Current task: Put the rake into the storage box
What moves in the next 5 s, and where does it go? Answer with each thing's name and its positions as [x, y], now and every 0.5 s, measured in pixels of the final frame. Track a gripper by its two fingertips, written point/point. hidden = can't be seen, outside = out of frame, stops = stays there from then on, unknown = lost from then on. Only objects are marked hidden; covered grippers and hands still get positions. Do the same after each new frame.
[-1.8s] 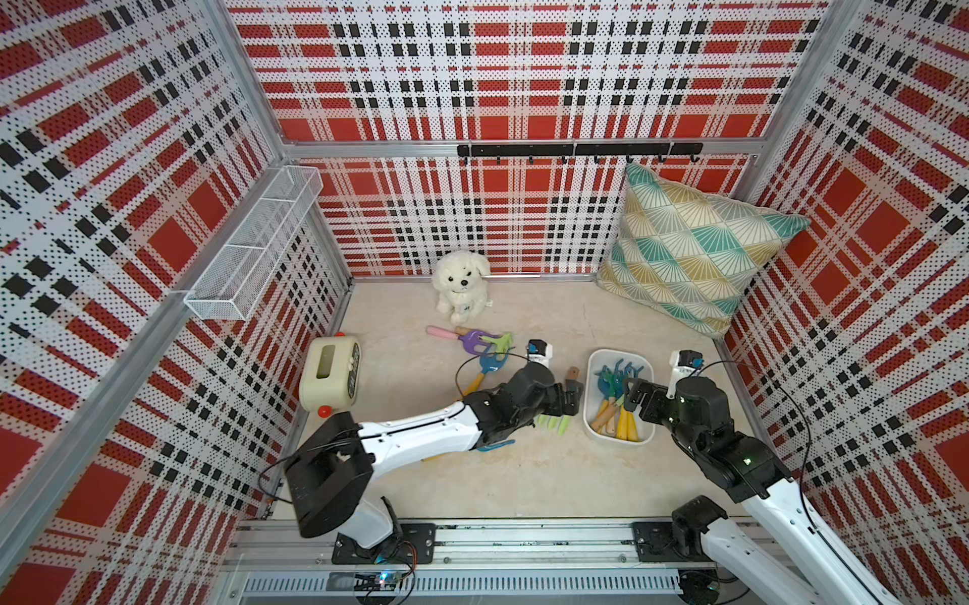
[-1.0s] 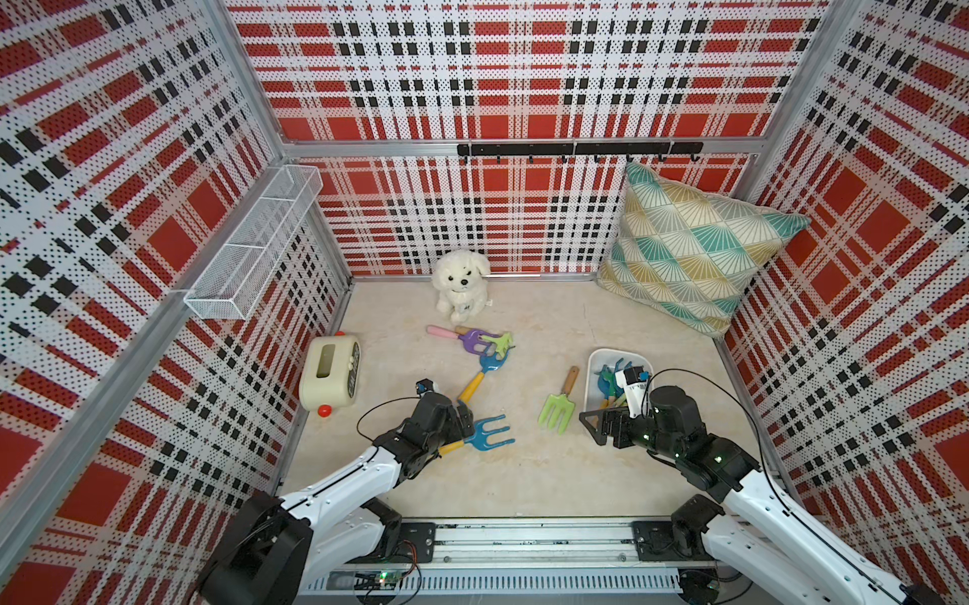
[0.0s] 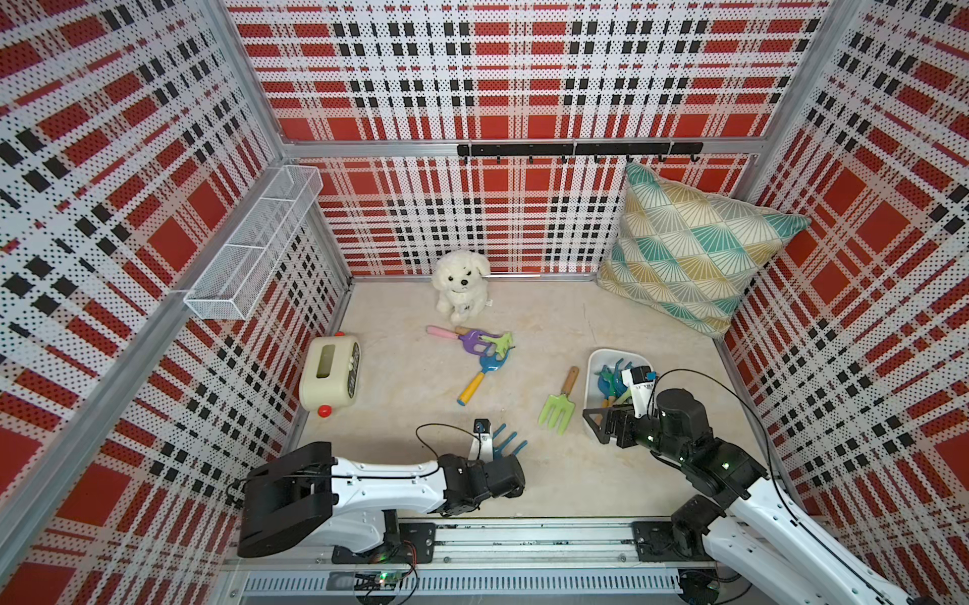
blue fork with yellow handle: [494, 458] [492, 461] [486, 454] [550, 413] [602, 391] [611, 396] stops
robot's left gripper: [471, 468]/[511, 469] [465, 480]/[489, 481] [478, 466]/[486, 467] [542, 426]/[551, 428] [594, 401]/[602, 402] [606, 400]/[614, 400] [597, 397]/[620, 399] [565, 366]/[602, 366] [545, 366]/[576, 370] [562, 370]/[574, 373] [546, 371]/[555, 373]
robot's right gripper: [584, 414]/[612, 409] [583, 414]/[612, 409] [590, 401]/[623, 400] [629, 384]/[668, 399] [644, 385]/[685, 404] [644, 385]/[685, 405] [644, 386]/[684, 405] [634, 385]/[673, 403] [606, 386]/[643, 396] stops

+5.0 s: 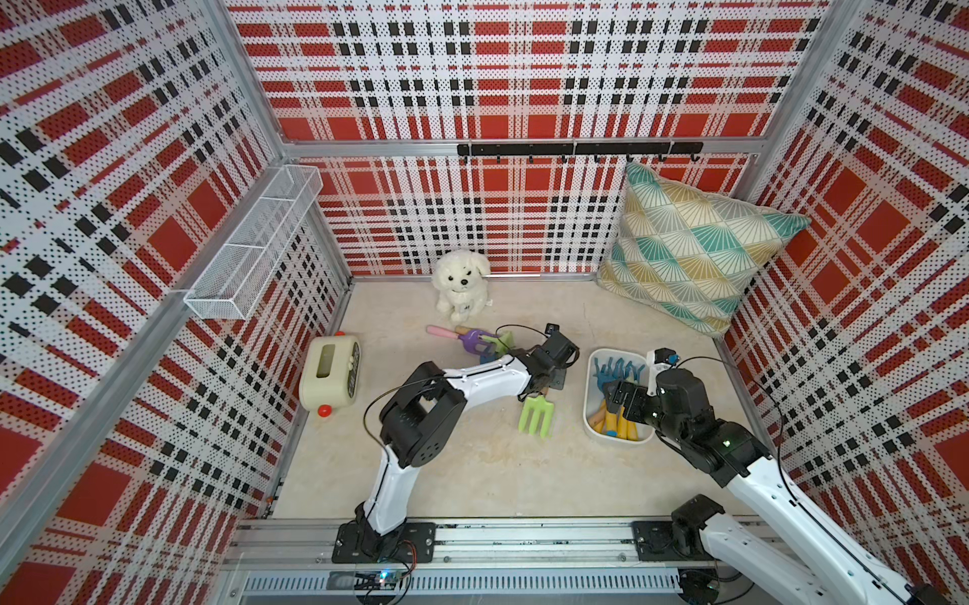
green fork with wooden handle: [541, 401] [535, 394] [535, 385] [547, 381] [548, 382] [543, 392] [530, 389] [510, 411] stops
robot's left gripper: [545, 369]/[554, 371] [531, 351]/[541, 352] [522, 351]/[531, 352] [538, 348]/[548, 351] [539, 349]/[549, 352] [538, 361]/[546, 365] [532, 345]/[541, 346] [515, 383]/[528, 388] [488, 384]/[525, 392] [478, 449]/[503, 450] [468, 424]/[486, 422]
robot's right gripper: [604, 385]/[640, 394] [579, 387]/[599, 390] [571, 374]/[574, 384] [558, 372]/[558, 388] [548, 365]/[545, 390] [560, 354]/[560, 372] [564, 362]/[584, 368] [557, 385]/[583, 385] [531, 370]/[558, 369] [483, 373]/[504, 369] [507, 406]/[529, 400]

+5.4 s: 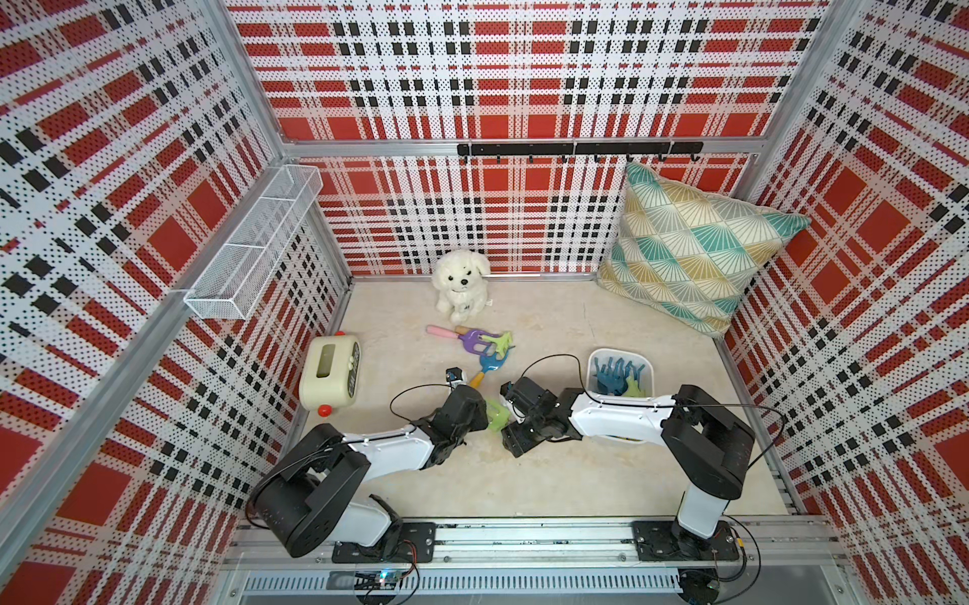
green fork with wooden handle: [510, 420] [517, 423] [541, 402] [606, 395] [632, 398] stops
blue rake with yellow handle: [483, 375] [483, 375] [483, 375] [483, 375] [483, 375] hidden [514, 368] [574, 340] [573, 340] [568, 337] [558, 346]
purple rake with pink handle: [462, 337] [462, 337] [462, 337] [462, 337] [462, 337] [450, 335] [439, 334] stops
robot's left gripper: [467, 407]/[484, 404] [433, 396]/[465, 383] [436, 391]/[470, 379] [454, 384]/[488, 377] [460, 386]/[494, 385] [472, 384]/[490, 385] [503, 373]/[504, 374] [524, 385]/[529, 386] [526, 333]/[557, 341] [544, 343]/[563, 353] [546, 360]/[553, 363]
robot's right gripper: [505, 445]/[527, 431] [514, 430]/[523, 424] [543, 421]/[553, 417] [617, 402]/[627, 406] [626, 411]/[638, 416] [615, 401]/[651, 415] [614, 393]/[651, 407] [630, 381]/[667, 398] [624, 382]/[662, 398] stops

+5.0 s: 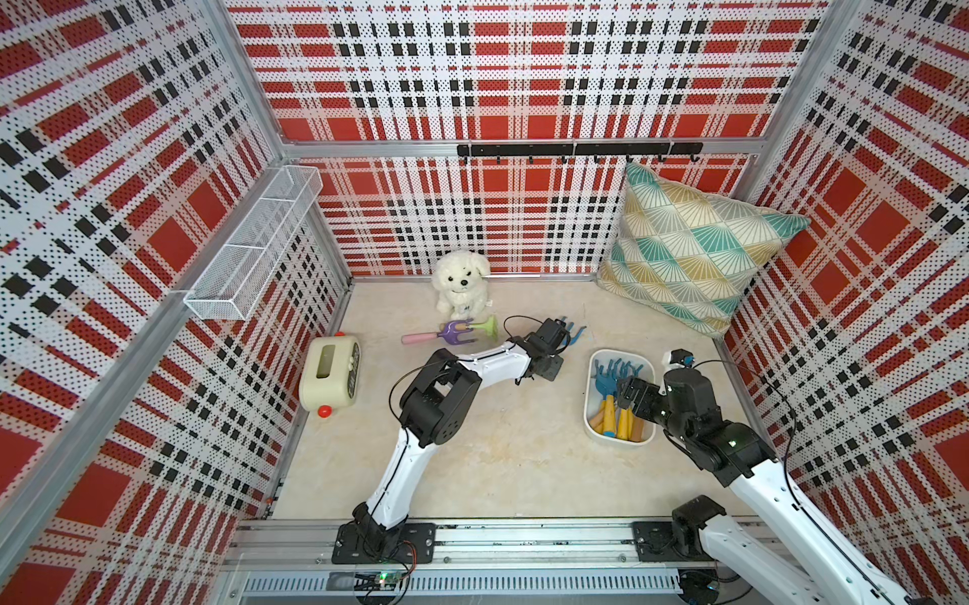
blue rake with yellow handle: [557, 346] [569, 358] [587, 374] [605, 389] stops
purple rake with pink handle: [439, 334] [439, 334] [439, 334] [439, 334] [439, 334] [439, 334] [439, 334] [439, 334] [440, 335] [457, 355] [474, 376]
green rake with wooden handle: [471, 327] [471, 327] [471, 327] [471, 327] [471, 327] [471, 327] [471, 327] [471, 327] [471, 328] [488, 348] [504, 366]
robot's left gripper: [545, 362]/[552, 365] [552, 386]/[561, 388] [604, 422]/[613, 424] [600, 417]/[608, 416] [593, 406]/[607, 403] [587, 393]/[602, 392] [519, 355]/[543, 353] [445, 330]/[469, 323] [435, 325]/[457, 319] [465, 349]/[488, 347] [453, 364]/[478, 359]
robot's right gripper: [619, 382]/[656, 396] [623, 382]/[660, 397] [646, 383]/[684, 405] [650, 382]/[687, 405] [642, 385]/[679, 407] [638, 385]/[675, 406] [610, 390]/[634, 399] [603, 396]/[623, 401] [597, 399]/[620, 401] [613, 403]/[637, 407] [606, 392]/[633, 397]

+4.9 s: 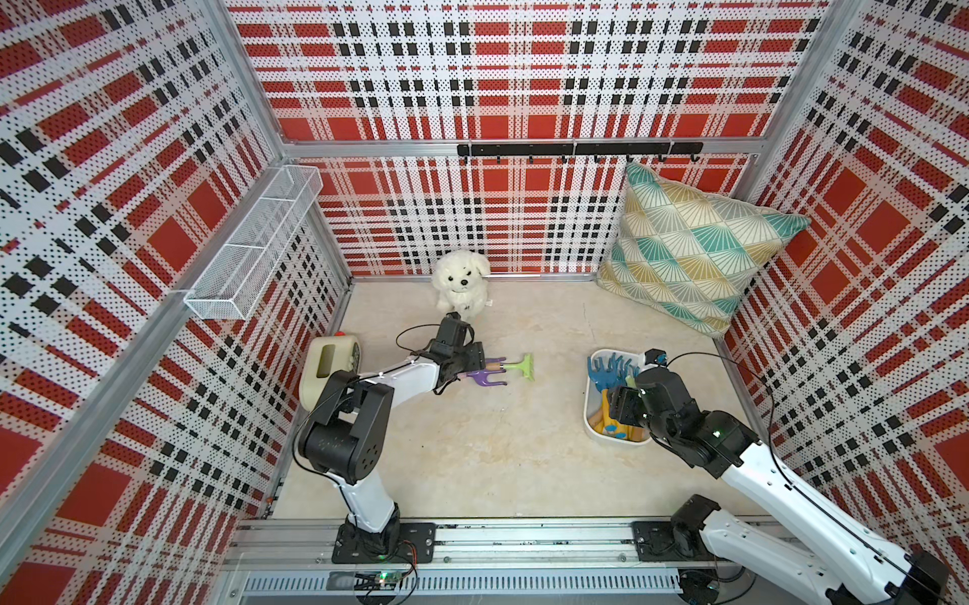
purple rake with pink handle: [471, 374] [488, 383] [501, 401] [505, 411] [508, 413] [517, 417] [539, 400] [582, 383] [614, 384] [630, 394] [633, 402]
robot's left gripper: [458, 358]/[483, 354] [452, 383]/[475, 377] [494, 405]/[518, 403] [492, 393]/[518, 393] [489, 414]/[514, 419] [500, 425]/[509, 427] [528, 407]/[537, 408] [582, 397]/[591, 398] [634, 398]/[643, 398] [622, 403]/[632, 404] [618, 402]/[638, 404]
robot's right gripper: [608, 393]/[635, 398] [602, 394]/[630, 399] [601, 397]/[628, 402] [600, 394]/[636, 400] [599, 397]/[636, 403] [602, 396]/[640, 402] [623, 390]/[663, 402] [647, 388]/[688, 408] [658, 390]/[699, 413] stops

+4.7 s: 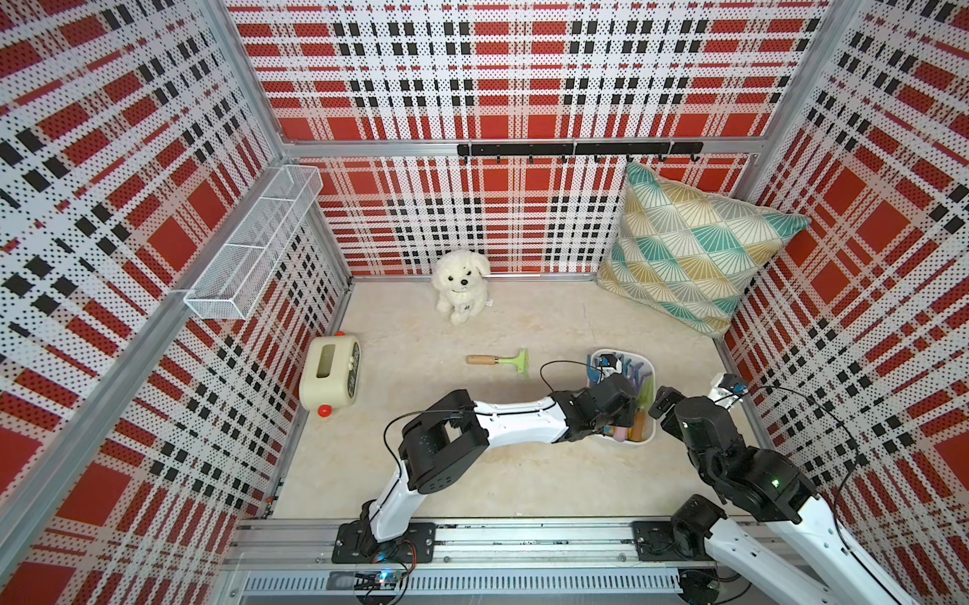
green rake with wooden handle: [498, 360] [498, 360] [498, 360] [498, 360] [499, 362] [502, 372] [509, 392] [516, 411] [526, 422] [532, 429] [556, 401]
robot's left gripper: [620, 404]/[637, 405] [612, 394]/[632, 396] [528, 329]/[549, 326] [484, 339]/[503, 335] [485, 342]/[504, 339] [490, 370]/[510, 369] [499, 396]/[522, 398] [490, 411]/[519, 414] [508, 434]/[536, 441] [527, 434]/[534, 436] [551, 412]/[561, 414]
robot's right gripper: [660, 389]/[701, 414] [659, 390]/[700, 414] [631, 408]/[658, 422] [623, 413]/[639, 419] [624, 405]/[639, 410] [624, 392]/[647, 399] [624, 388]/[649, 395] [620, 389]/[646, 397] [617, 389]/[643, 397] [619, 387]/[650, 397] [634, 382]/[673, 398]

